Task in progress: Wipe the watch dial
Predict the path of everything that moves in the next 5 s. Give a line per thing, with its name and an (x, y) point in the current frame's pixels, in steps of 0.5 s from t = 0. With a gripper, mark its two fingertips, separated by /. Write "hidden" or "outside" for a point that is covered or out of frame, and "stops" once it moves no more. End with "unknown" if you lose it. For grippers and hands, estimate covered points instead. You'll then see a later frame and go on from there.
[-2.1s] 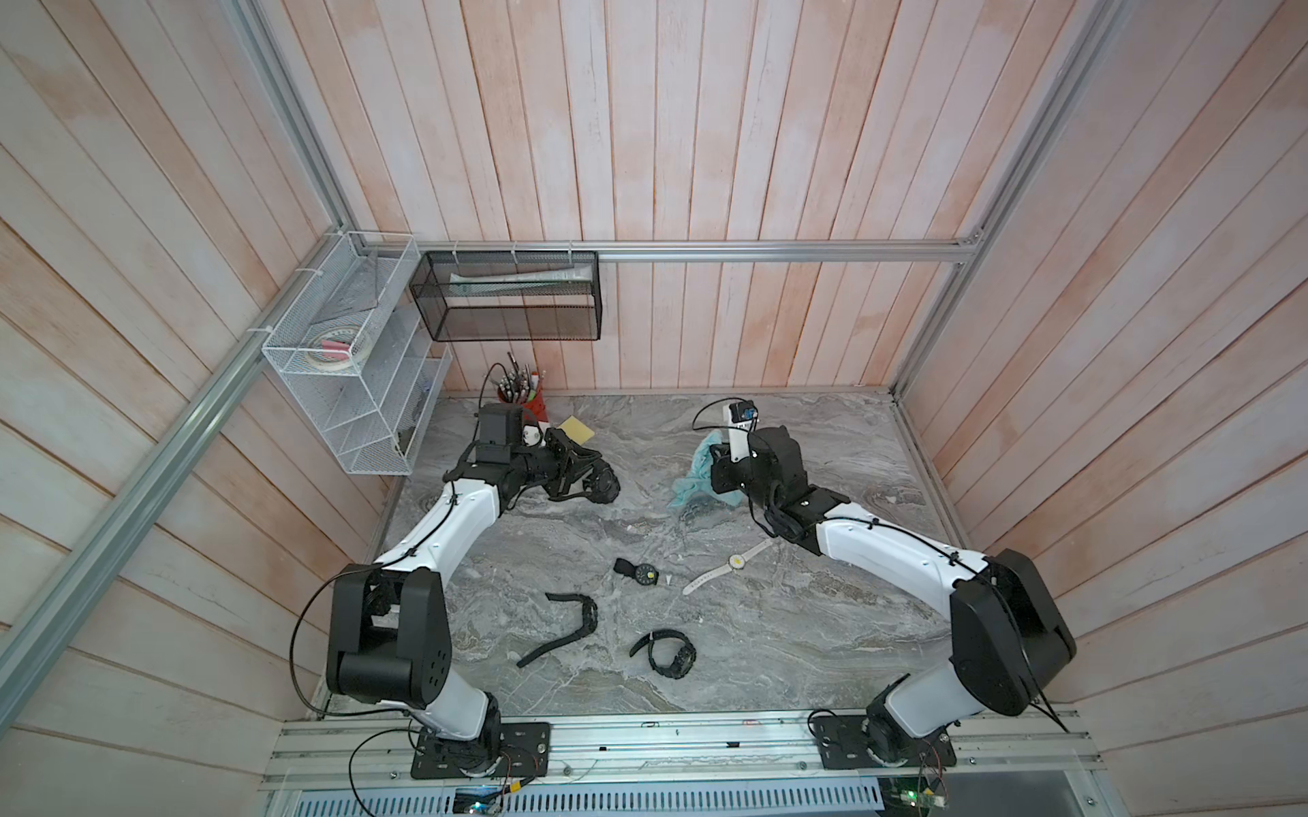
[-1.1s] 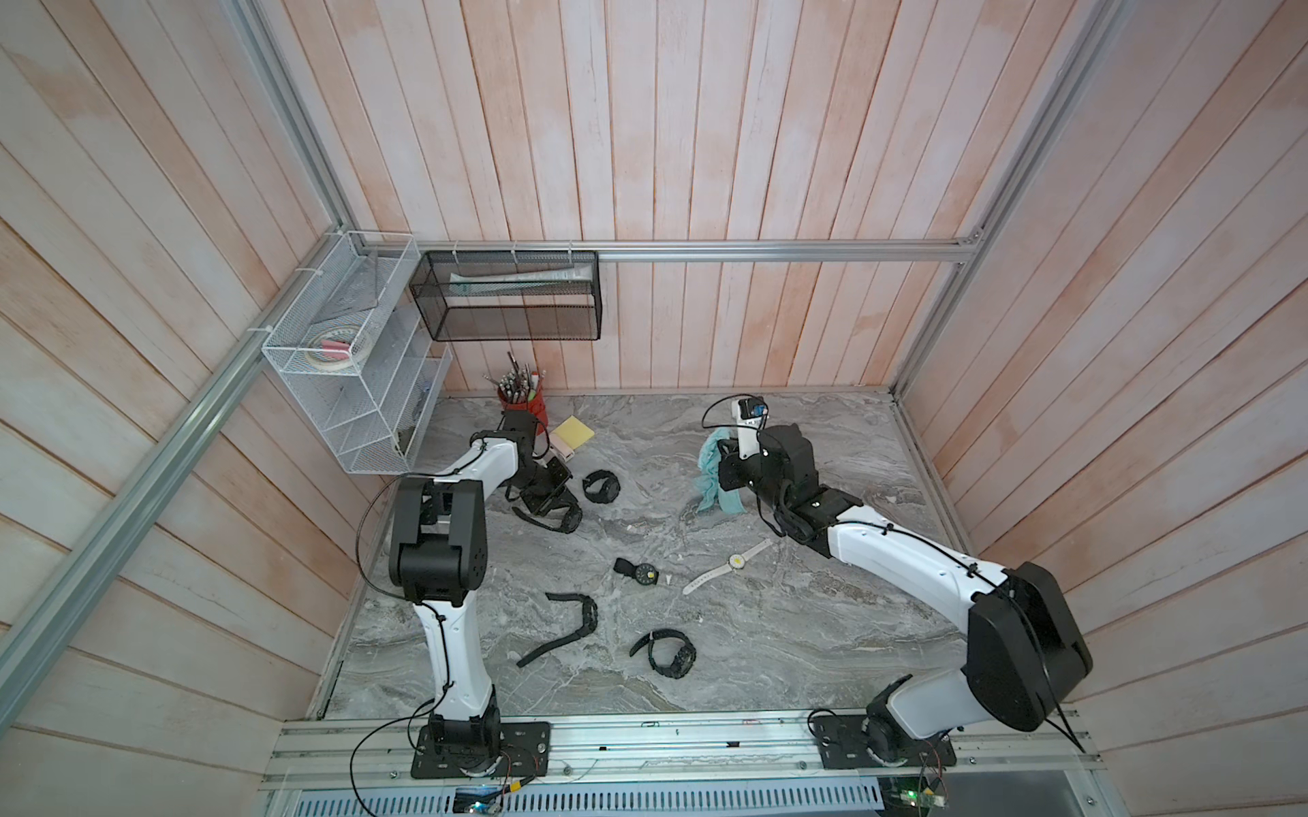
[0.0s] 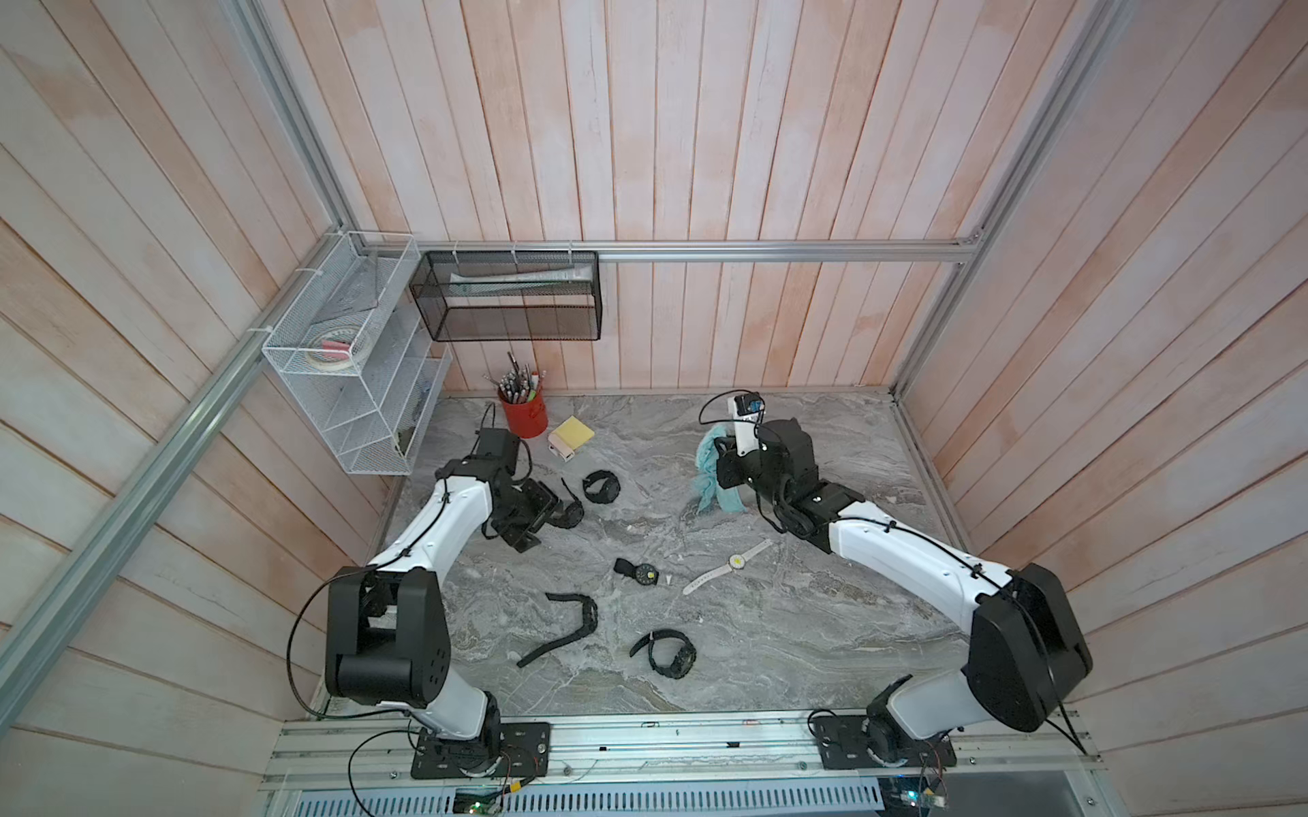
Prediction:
black long-strap wristwatch: (568, 623) (568, 623) (568, 623) (567, 622) (572, 610) (587, 556) (605, 478) stops
teal cloth: (713, 468) (714, 469) (715, 473) (715, 475) (717, 477) (697, 489) (662, 509) (637, 509) stops
robot's left gripper: (540, 540)/(562, 513) (560, 596)/(582, 569) (570, 615)/(589, 592) (582, 606)/(589, 596) (589, 597)/(590, 595) (609, 532)/(610, 530) (613, 455)/(614, 454) stops
robot's right gripper: (716, 440)/(718, 439) (715, 442)/(718, 441) (716, 444)/(718, 443) (717, 447)/(720, 446) (719, 448)/(721, 447) (701, 458)/(703, 457) (660, 481)/(663, 479) (629, 483)/(632, 481) (625, 477)/(628, 475) (619, 481)/(622, 479) (631, 472)/(634, 471)

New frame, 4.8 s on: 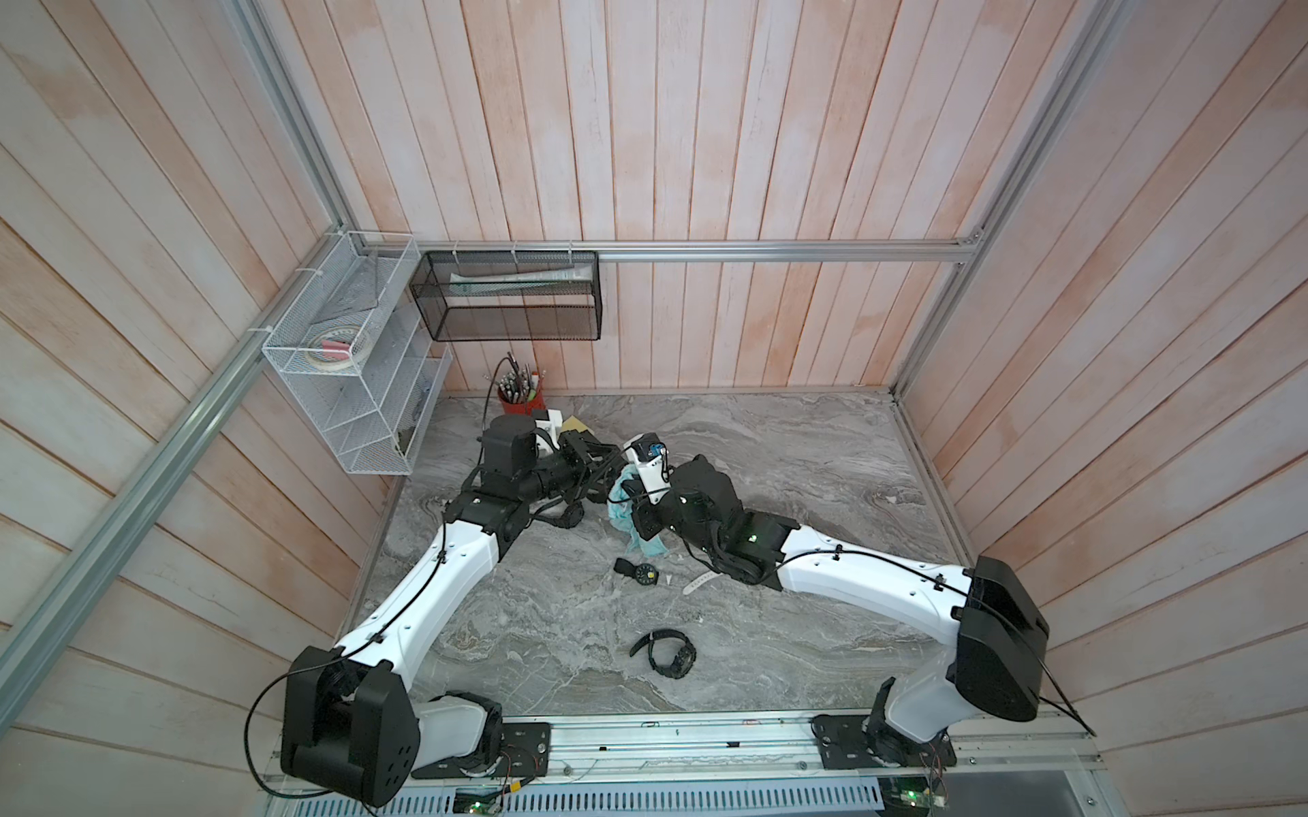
teal cloth: (632, 511) (638, 503) (636, 507) (643, 496) (635, 501) (636, 504) (646, 499) (643, 503) (650, 496) (660, 495) (670, 496)
robot's right gripper: (623, 481)/(625, 479) (631, 474)/(634, 472) (624, 482)/(627, 481) (635, 467)/(638, 466) (627, 475)/(629, 473) (628, 472)/(630, 470) (638, 468)/(641, 466) (633, 474)/(636, 472) (641, 468)/(643, 467) (650, 462)/(652, 461) (675, 467)/(677, 466)

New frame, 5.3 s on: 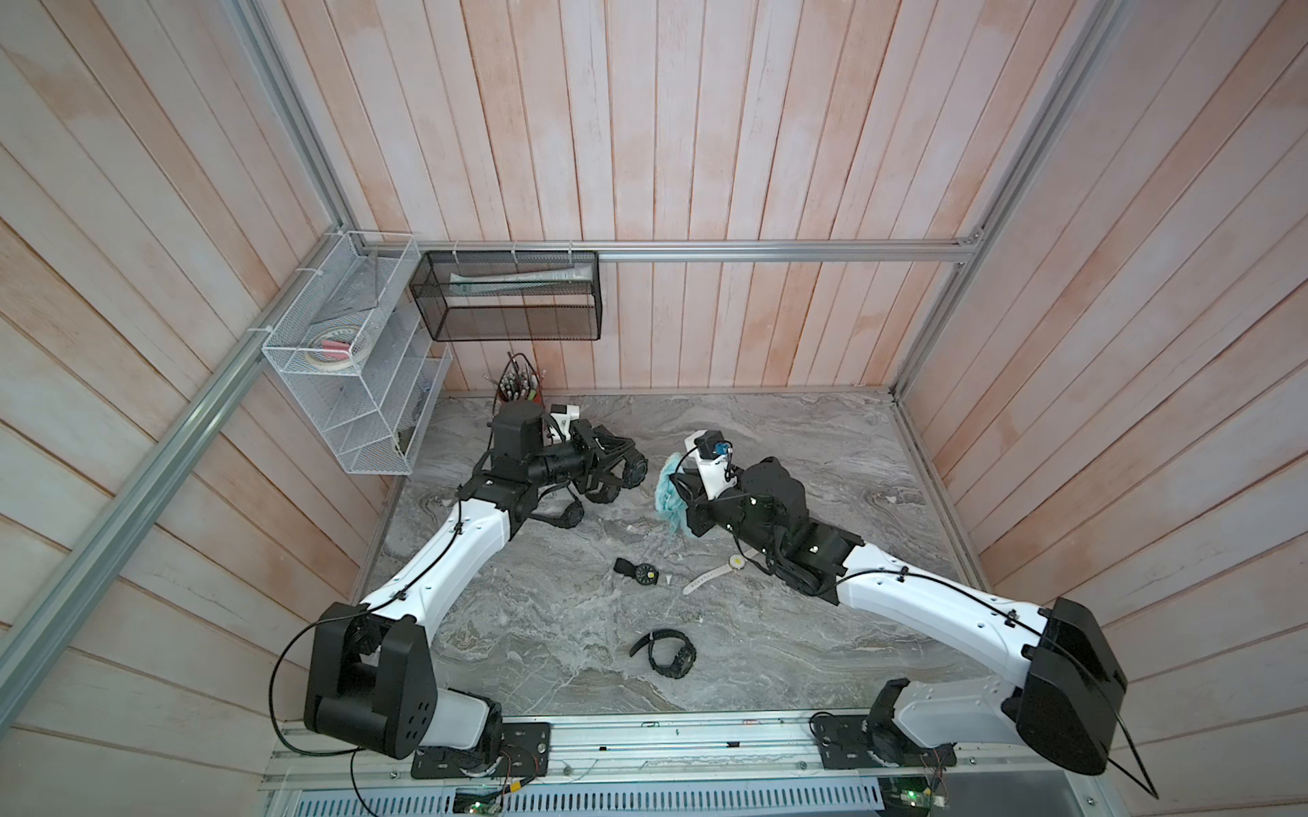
teal cloth: (676, 496) (640, 509) (648, 505) (652, 499) (666, 499) (675, 503) (654, 512) (656, 508) stops
robot's right gripper: (671, 475)/(673, 473) (632, 486)/(634, 484) (639, 479)/(642, 477) (645, 472)/(647, 470) (664, 461)/(667, 460) (676, 477)/(678, 475) (648, 489)/(650, 486) (646, 480)/(648, 478) (649, 475)/(652, 474) (658, 464)/(660, 463) (656, 465)/(658, 464)

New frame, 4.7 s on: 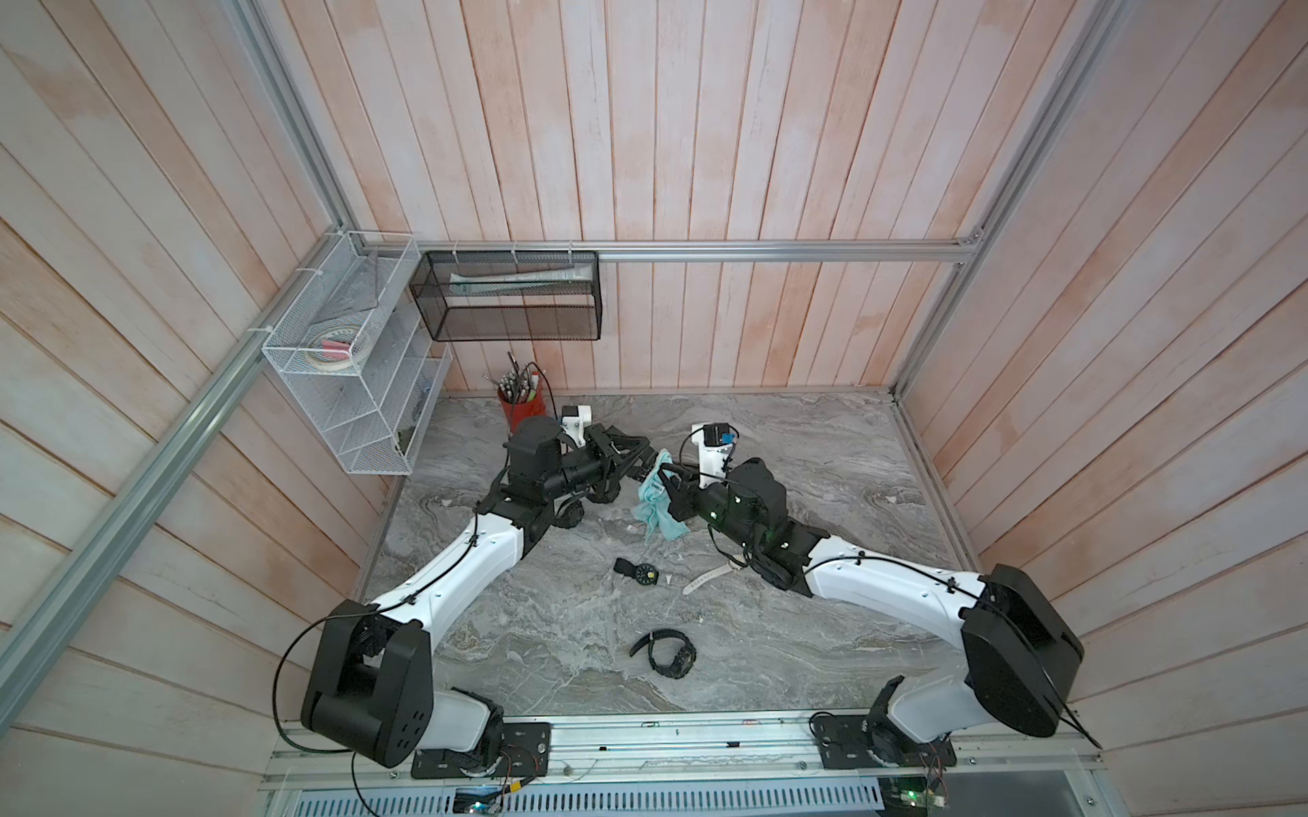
teal cloth: (660, 496) (655, 502) (649, 507) (660, 506) (661, 501) (658, 497) (673, 498) (698, 502) (688, 495) (669, 486) (658, 478)
robot's right gripper: (659, 464)/(661, 463) (650, 467)/(652, 466) (637, 474)/(639, 472) (655, 477)/(657, 476) (659, 467)/(661, 466) (658, 464)/(660, 463) (679, 455)/(682, 455) (699, 471)/(702, 470) (682, 476)/(684, 474) (661, 468)/(663, 466) (654, 456)/(658, 453)

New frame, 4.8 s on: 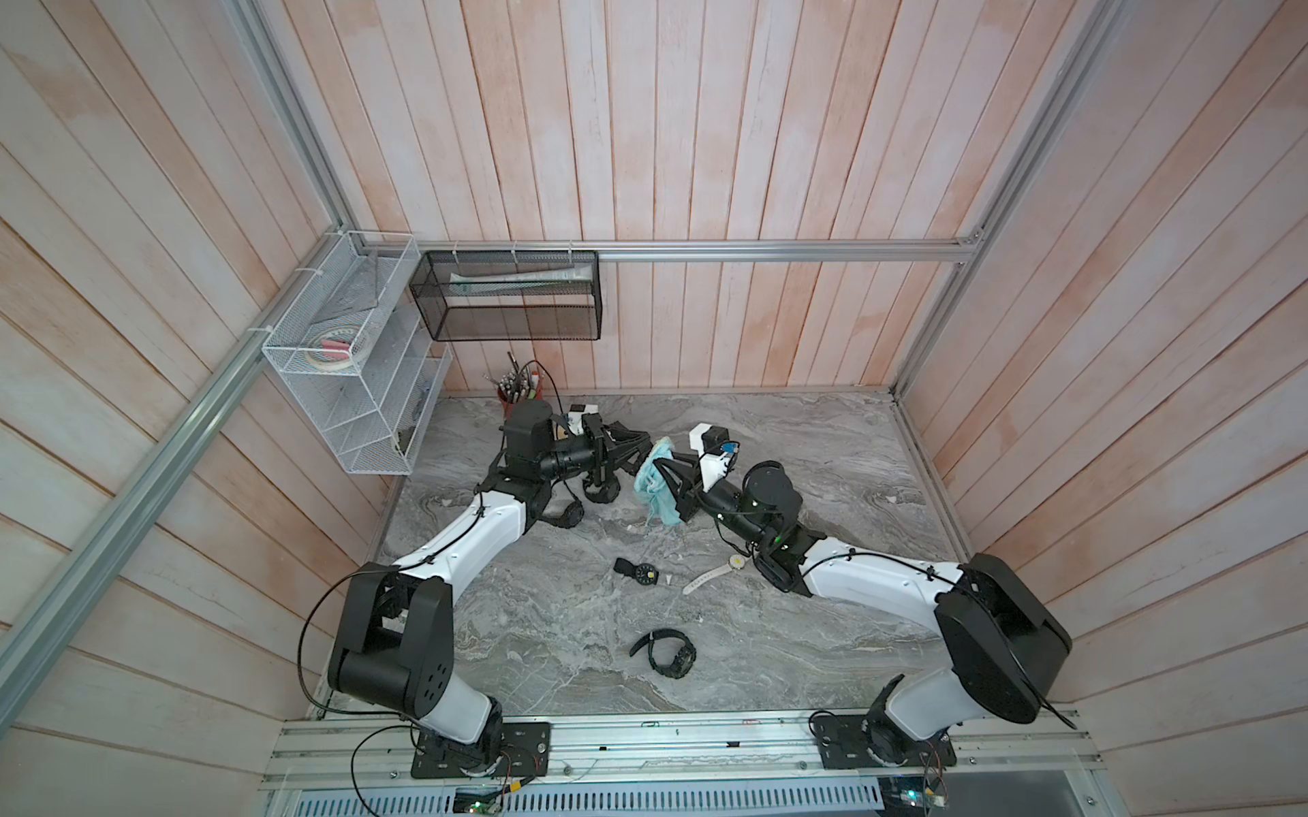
black long-strap wristwatch: (634, 455) (632, 455) (630, 454) (637, 458) (648, 468) stops
teal cloth: (658, 480) (658, 475) (658, 471) (672, 478) (698, 487) (704, 492) (694, 502) (700, 509) (703, 521) (691, 522) (679, 523)
robot's right gripper: (653, 460)/(658, 456) (654, 448)/(656, 446) (651, 454)/(654, 452) (656, 452)/(658, 451) (693, 463)/(695, 462) (706, 454)/(710, 453) (696, 490)/(731, 483) (692, 490)/(725, 474) (686, 493)/(712, 485) (698, 497)/(698, 497) (685, 486)/(685, 485)

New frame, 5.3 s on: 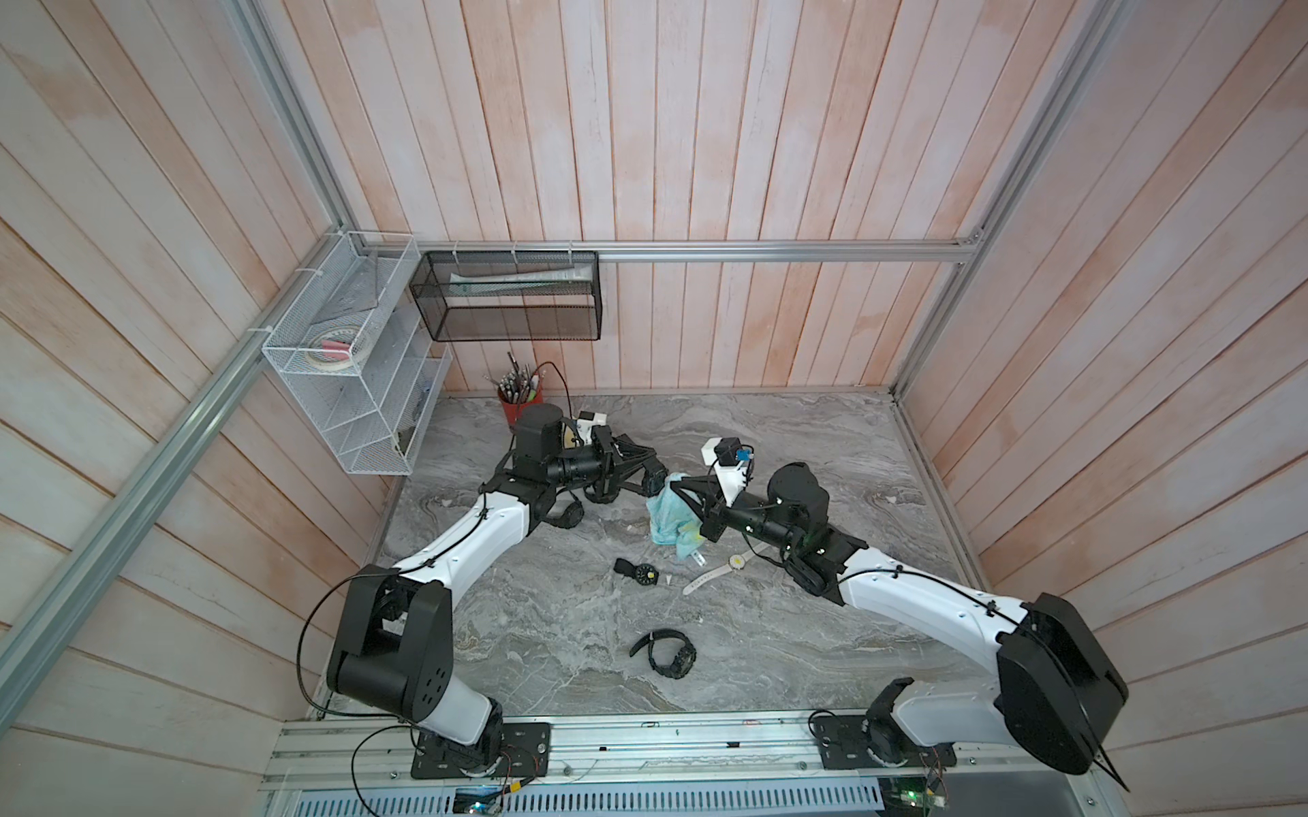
black long-strap wristwatch: (646, 476) (644, 471) (642, 467) (642, 467) (640, 464) (648, 474) (646, 476) (609, 490) (578, 533) (565, 560) (564, 560)
teal cloth: (674, 519) (663, 519) (660, 516) (660, 516) (666, 515) (670, 511) (668, 515) (693, 506) (704, 502) (711, 505) (723, 503)
robot's left gripper: (654, 454)/(654, 453) (657, 455)/(657, 454) (654, 448)/(654, 447) (656, 450)/(657, 449) (652, 446)/(653, 445) (658, 453)/(658, 452) (654, 454)/(654, 453) (634, 462)/(635, 461) (589, 517)/(590, 516) (581, 553)/(582, 552) (564, 560)/(584, 537)
robot's right gripper: (672, 484)/(672, 483) (657, 482)/(658, 482) (659, 471)/(660, 471) (659, 475)/(659, 475) (663, 471)/(663, 471) (679, 462)/(679, 462) (670, 476)/(671, 476) (662, 472)/(663, 472) (720, 450)/(721, 450) (729, 458)/(730, 458) (731, 462)/(732, 462)

